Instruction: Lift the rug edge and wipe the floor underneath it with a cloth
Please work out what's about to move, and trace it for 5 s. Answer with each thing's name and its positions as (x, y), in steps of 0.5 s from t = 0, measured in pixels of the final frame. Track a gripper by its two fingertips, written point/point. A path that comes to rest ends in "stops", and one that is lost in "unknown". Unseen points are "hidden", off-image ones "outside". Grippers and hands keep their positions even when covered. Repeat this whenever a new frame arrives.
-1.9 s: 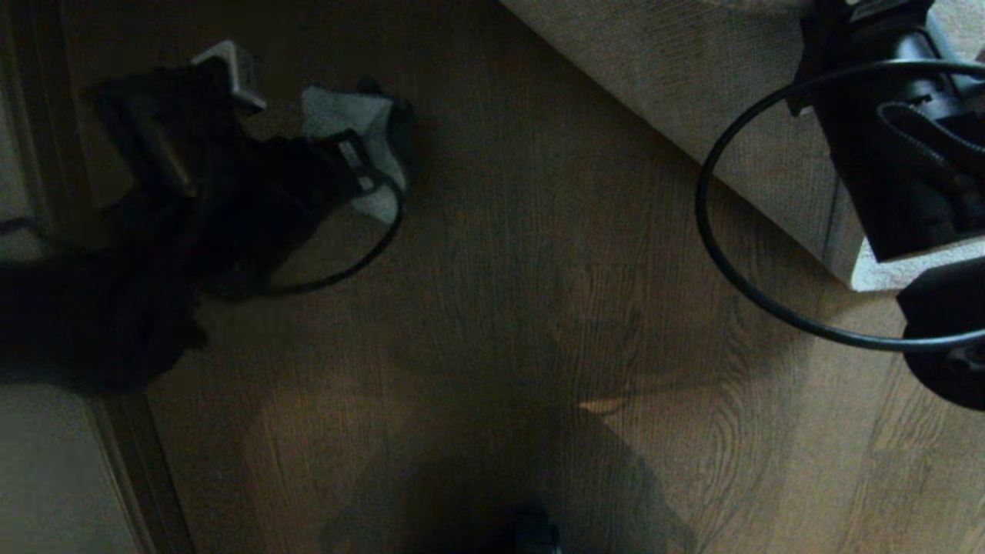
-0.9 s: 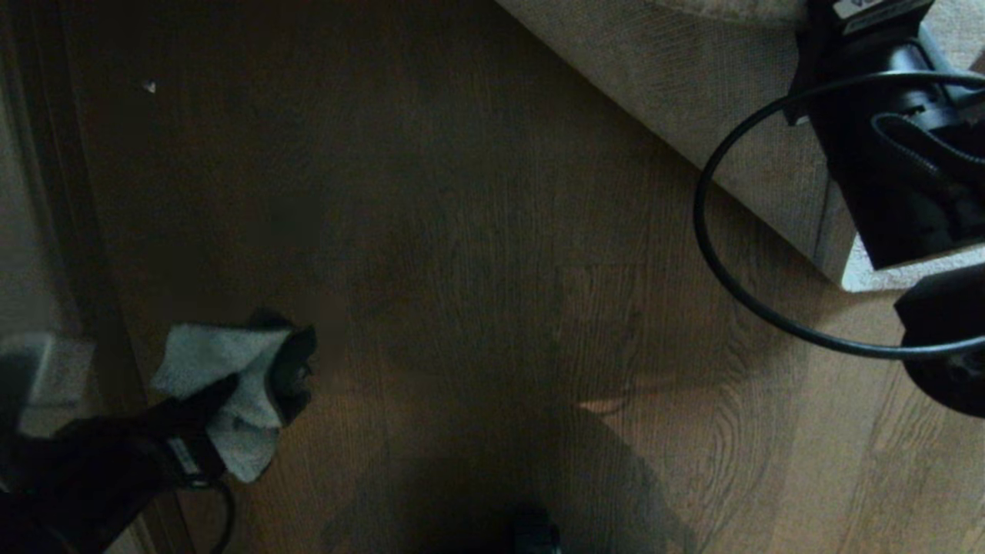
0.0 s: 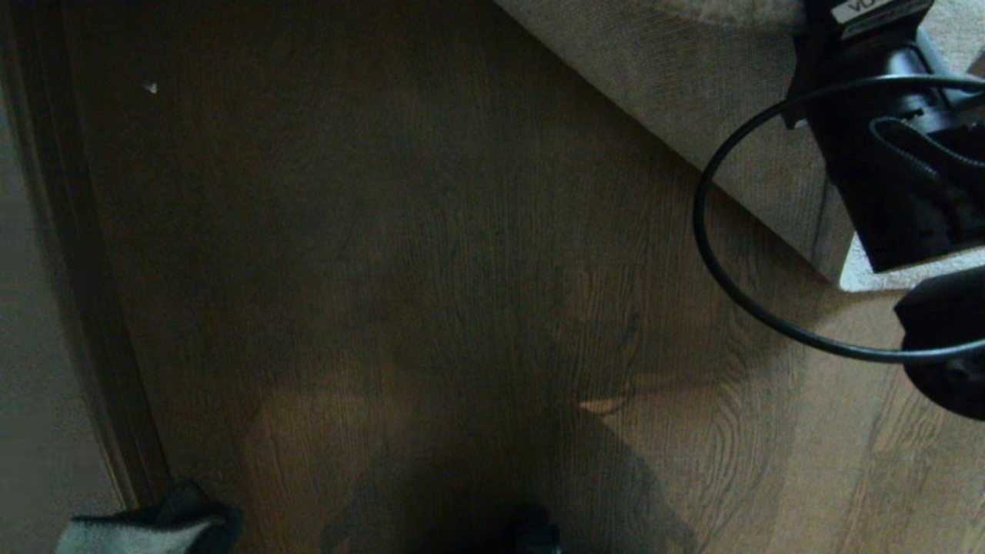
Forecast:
light grey cleaning cloth: (154, 536) (220, 543) (220, 543) (173, 537) (127, 531) (95, 526) stops
grey plush rug: (793, 105) (791, 106) (791, 106) (789, 106) (788, 106) (785, 106) (782, 107) (779, 108) (766, 108) (751, 108) (675, 142)
right gripper: outside outside outside outside outside (770, 0)/(776, 0) (757, 0)/(763, 0) (744, 0)/(750, 0) (762, 0)/(754, 11) (782, 0)/(758, 24) (731, 12)/(714, 79)

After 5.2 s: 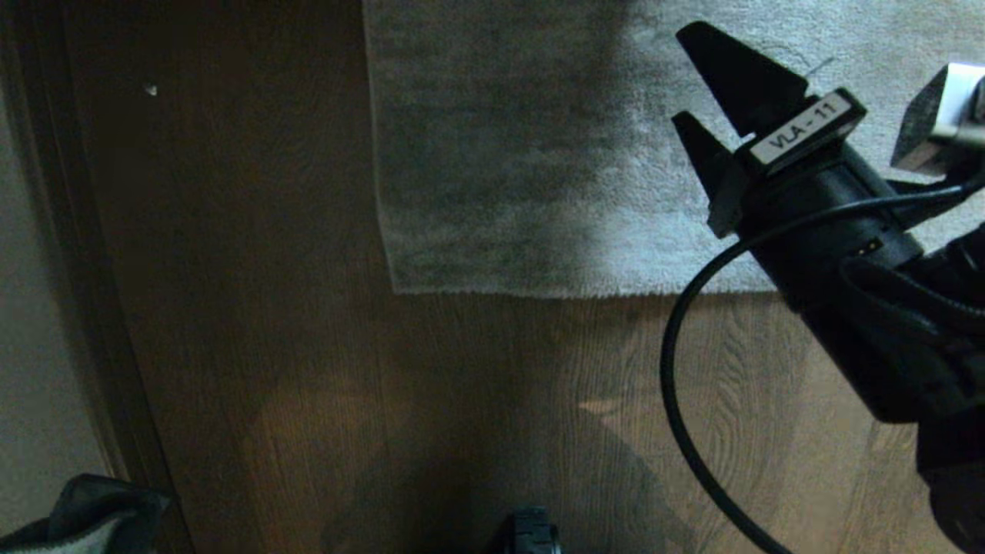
right gripper: (688, 29)/(680, 117) (619, 118)/(634, 182) (604, 153)/(615, 186) (595, 191)/(600, 196) (603, 215)/(606, 220) (610, 235)/(611, 242) (604, 240)/(606, 245) (599, 245)/(600, 249) (602, 245)/(603, 249) (606, 245)/(608, 249) (595, 257)/(597, 262)

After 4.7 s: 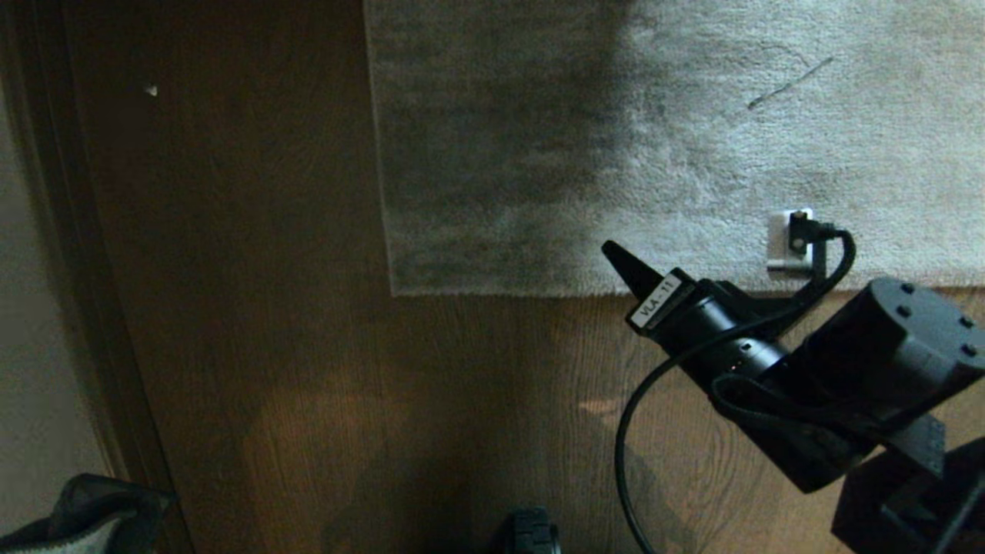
right gripper: (608, 245)/(610, 249) (589, 263)/(591, 268) (580, 268)/(582, 272) (580, 270)/(582, 275) (583, 269)/(584, 273) (578, 264)/(579, 269) (573, 261)/(574, 266) (578, 271)/(579, 276) (596, 278)/(598, 282) (598, 273)/(600, 278) (597, 261)/(598, 265)

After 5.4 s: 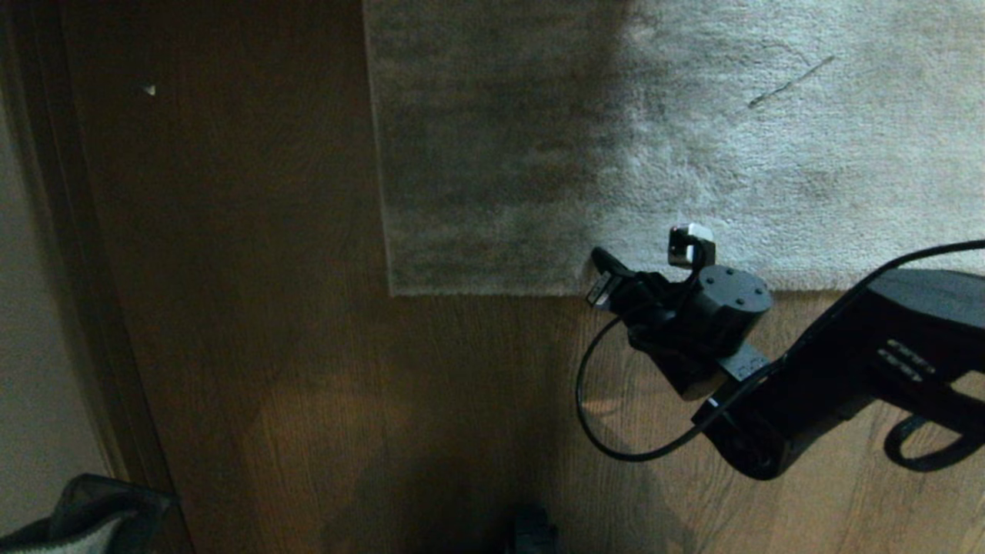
right gripper: (596, 251)/(597, 255) (606, 252)/(608, 257) (616, 253)/(618, 258) (666, 262)/(668, 266) (796, 286)/(798, 290) (904, 309)/(906, 313) (923, 328)/(924, 333) (941, 347)/(943, 353) (953, 359)/(954, 365) outside outside

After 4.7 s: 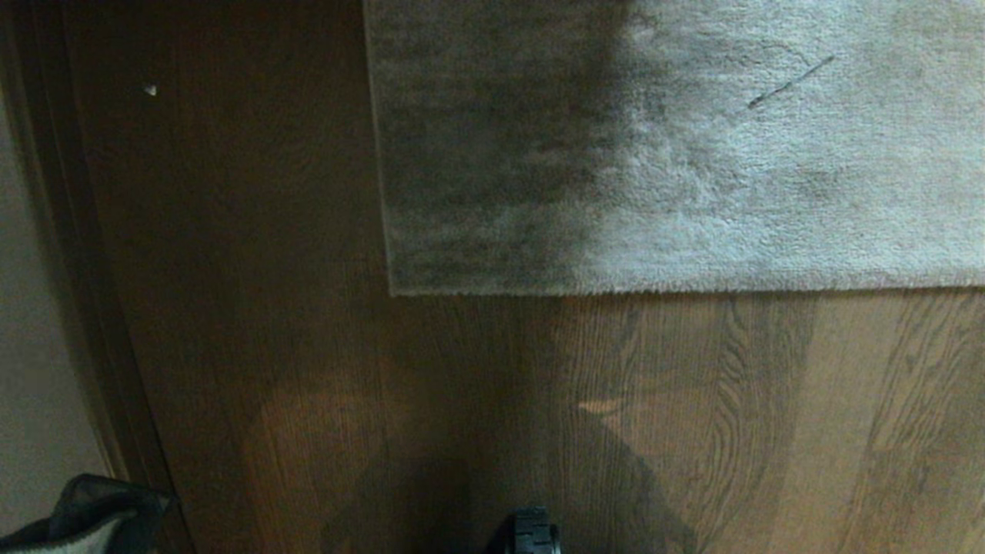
light grey cleaning cloth: (91, 525) (91, 525) (91, 525) (91, 525) (91, 525) (91, 525) (92, 526) (95, 528) (112, 520) (158, 424) (194, 331)
left gripper: outside outside outside outside outside outside outside outside (115, 523)/(122, 534) (155, 425)/(161, 436) (192, 324)/(198, 334)

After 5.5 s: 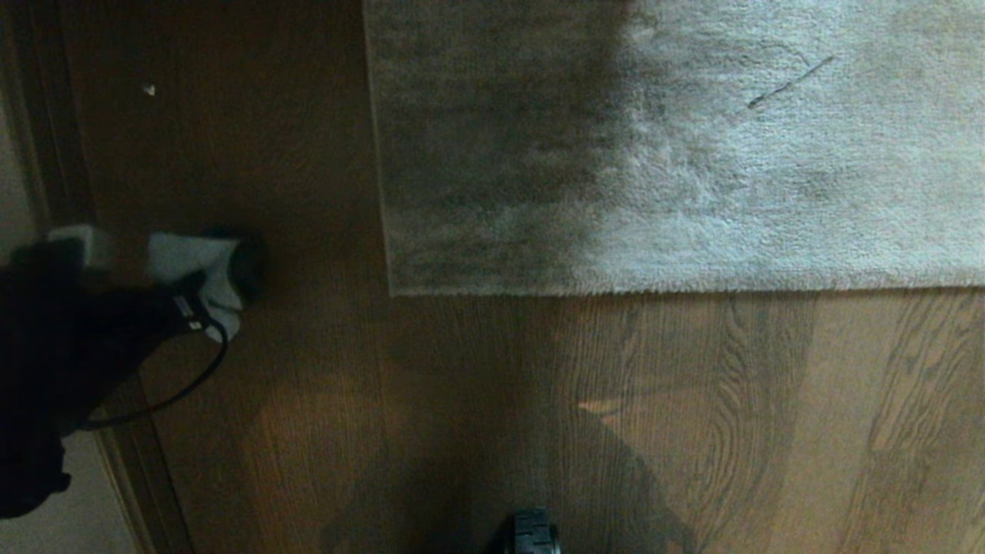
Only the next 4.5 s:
left gripper: (203, 272)/(209, 282) (231, 269)/(234, 279) (236, 261)/(239, 273) (226, 265)/(232, 281) (212, 279)/(218, 294) (195, 311)/(197, 317) (176, 336)/(178, 342) (149, 362)/(152, 368) (140, 395)/(143, 402) (117, 432)/(120, 440)

